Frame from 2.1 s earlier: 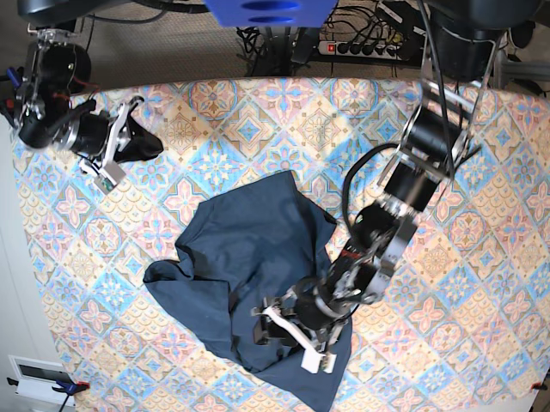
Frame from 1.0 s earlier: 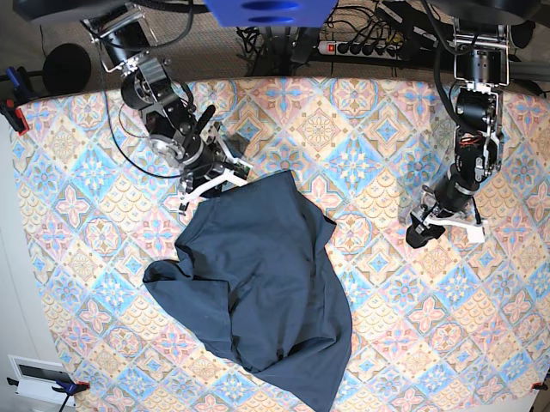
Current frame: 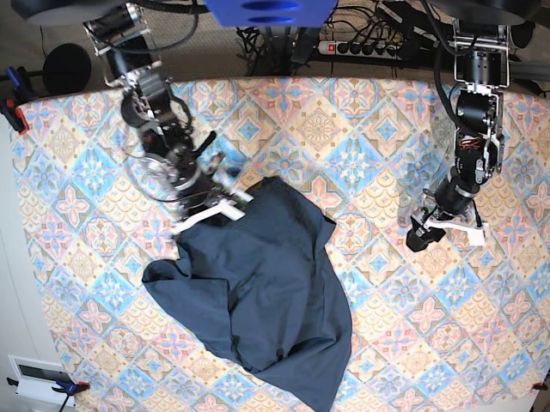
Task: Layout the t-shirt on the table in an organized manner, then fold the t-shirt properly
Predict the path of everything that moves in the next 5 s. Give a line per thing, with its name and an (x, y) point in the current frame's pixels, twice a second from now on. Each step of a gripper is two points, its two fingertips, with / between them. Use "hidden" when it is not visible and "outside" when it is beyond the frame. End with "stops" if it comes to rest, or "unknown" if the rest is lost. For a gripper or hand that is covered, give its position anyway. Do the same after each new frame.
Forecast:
dark blue t-shirt: (260, 285) (232, 271) (206, 258) (191, 247) (194, 241) (220, 221) (220, 223) (219, 223) (218, 222) stops
robot's left gripper: (421, 238)/(408, 250) (413, 239)/(399, 250) (334, 256)/(315, 262) (291, 258)/(273, 268) (284, 255)/(283, 255) (314, 191)/(309, 192) (394, 245)/(378, 265) (370, 263)/(353, 284) (364, 260)/(361, 262) (404, 246)/(403, 246) (420, 215)/(420, 215)
robot's right gripper: (210, 218)/(210, 219) (123, 204)/(122, 205) (79, 197)/(78, 198) (63, 192)/(62, 193) (64, 193)/(63, 194) (63, 189)/(62, 190) (61, 190)/(60, 191) (62, 195)/(61, 196) (62, 196)/(61, 197) (62, 196)/(61, 197) (62, 189)/(59, 191)

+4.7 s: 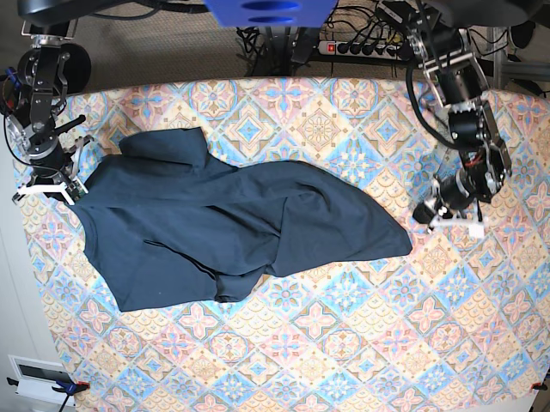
robot's left gripper: (415, 223)/(415, 224) (419, 215)/(418, 215) (430, 224)/(424, 232) (429, 227)/(424, 235) (429, 227)/(423, 235) (429, 227)/(423, 235) (429, 226)/(423, 234) (424, 238)/(417, 245) (403, 233)/(384, 252) (403, 233)/(384, 251) (384, 240)/(383, 241)
robot's right gripper: (62, 194)/(61, 195) (58, 177)/(45, 186) (63, 204)/(47, 208) (83, 179)/(73, 177) (114, 170)/(101, 166) (117, 170)/(105, 166) (117, 167)/(106, 162) (118, 169)/(117, 169) (107, 167)/(106, 167) stops

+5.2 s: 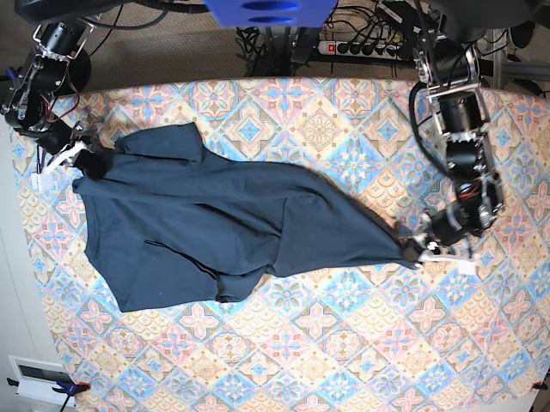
dark blue t-shirt: (222, 219) (224, 226) (226, 240) (226, 240) (225, 240) (225, 240) (225, 240) (225, 240) (225, 240) (224, 241) (223, 250)
robot's left gripper: (402, 259)/(402, 259) (433, 273)/(433, 274) (400, 300)/(400, 301) (410, 214)/(400, 232) (401, 196)/(391, 214) (404, 207)/(398, 227) (402, 197)/(395, 217) (392, 198)/(386, 219) (385, 197)/(382, 209) (379, 205)/(379, 206) (392, 250)/(392, 251)
robot's right gripper: (107, 167)/(106, 167) (92, 178)/(91, 178) (68, 256)/(67, 256) (84, 254)/(83, 254) stops

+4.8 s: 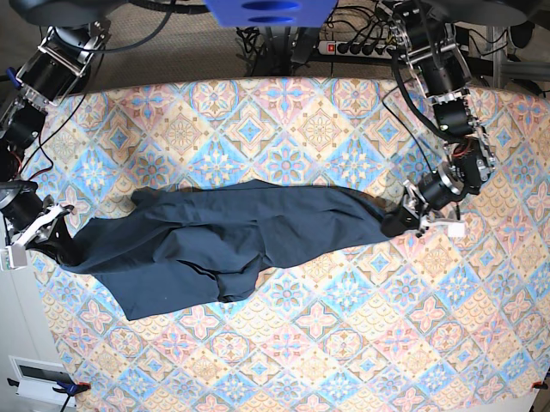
dark blue t-shirt: (223, 242) (222, 263) (211, 327) (220, 335) (246, 287) (262, 255) stops
robot's left gripper: (385, 234)/(385, 234) (401, 295)/(401, 296) outside outside (452, 286)/(451, 287) (445, 194)/(445, 195) (440, 191)/(439, 192) stops
robot's right gripper: (82, 253)/(81, 253) (81, 257)/(80, 257) (50, 363)/(49, 363) (49, 402)/(48, 402) (106, 256)/(106, 256) (111, 190)/(110, 190) (107, 177)/(91, 183) (154, 122)/(142, 141) (170, 125)/(158, 144) (182, 162)/(169, 181) (187, 148)/(175, 167)

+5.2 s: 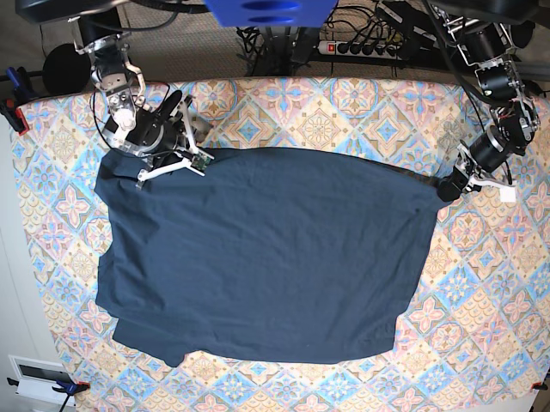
dark blue t-shirt: (262, 251) (262, 251) (259, 221) (260, 207) stops
robot's left gripper: (442, 199)/(441, 199) (447, 198)/(446, 199) (457, 170)/(457, 171) (476, 149)/(475, 150) (480, 174)/(480, 174) (485, 187)/(484, 188) (485, 184)/(484, 184) stops
robot's right gripper: (183, 147)/(177, 156) (180, 136)/(179, 138) (162, 79)/(161, 80) (133, 92)/(132, 92) (113, 150)/(112, 151) (122, 111)/(107, 120) (150, 85)/(136, 100) (156, 81)/(143, 96) (138, 109)/(124, 119) (144, 104)/(130, 109) (160, 95)/(150, 98)

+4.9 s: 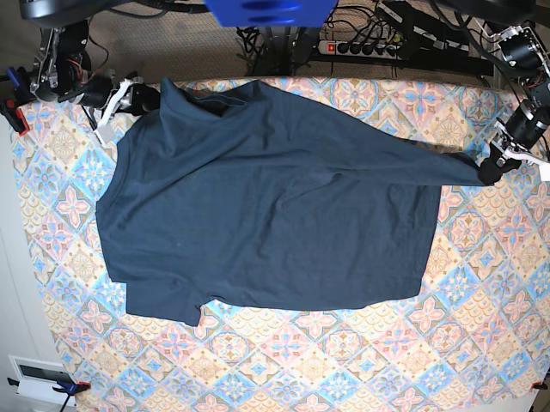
robot's left gripper: (483, 182)/(482, 182) (482, 181)/(482, 182) (465, 175)/(465, 176) (461, 174)/(461, 174) (461, 175)/(461, 176) (462, 175)/(461, 175) (462, 175)/(461, 175) (460, 178)/(460, 178) (460, 216)/(460, 216) (459, 231)/(459, 232) (457, 224)/(457, 225)
robot's right gripper: (161, 92)/(149, 96) (129, 114)/(127, 114) (106, 142)/(104, 142) (97, 119)/(84, 120) (126, 89)/(112, 92) (146, 80)/(132, 84) (143, 77)/(141, 78) (128, 89)/(126, 89) (117, 121)/(116, 122) (112, 144)/(110, 144) (108, 90)/(93, 92)

